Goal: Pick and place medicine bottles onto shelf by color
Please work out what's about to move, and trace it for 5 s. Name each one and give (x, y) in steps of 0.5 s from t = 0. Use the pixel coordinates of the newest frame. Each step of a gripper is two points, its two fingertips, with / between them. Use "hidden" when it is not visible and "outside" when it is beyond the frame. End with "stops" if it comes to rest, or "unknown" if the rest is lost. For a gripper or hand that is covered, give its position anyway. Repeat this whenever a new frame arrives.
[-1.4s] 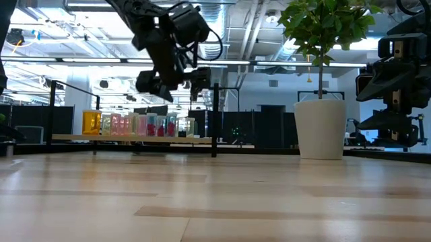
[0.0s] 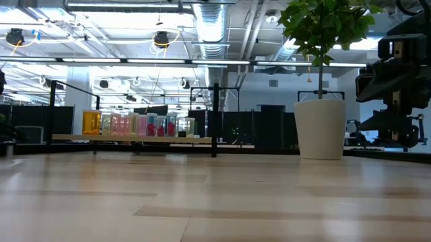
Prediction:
robot's left gripper: (210, 4)/outside outside (120, 21)/(128, 8) (116, 63)/(122, 44) (112, 71)/(118, 54) (117, 74)/(122, 56) stops
robot's right gripper: (357, 100)/(359, 130) (357, 100)/(359, 130) (357, 100)/(359, 130) (357, 100)/(359, 130) (357, 100)/(359, 130) (357, 101)/(359, 130) (357, 101)/(359, 130) (357, 100)/(359, 130) (357, 101)/(359, 130) (360, 66)/(356, 98) (353, 30)/(338, 56)

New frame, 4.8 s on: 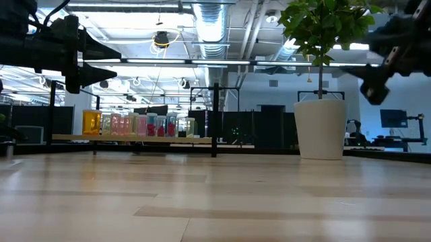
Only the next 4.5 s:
robot's right gripper: (353, 42)/(341, 70) (347, 27)/(334, 46) (337, 40)/(330, 56) (335, 56)/(329, 71) (334, 61)/(329, 75) stops

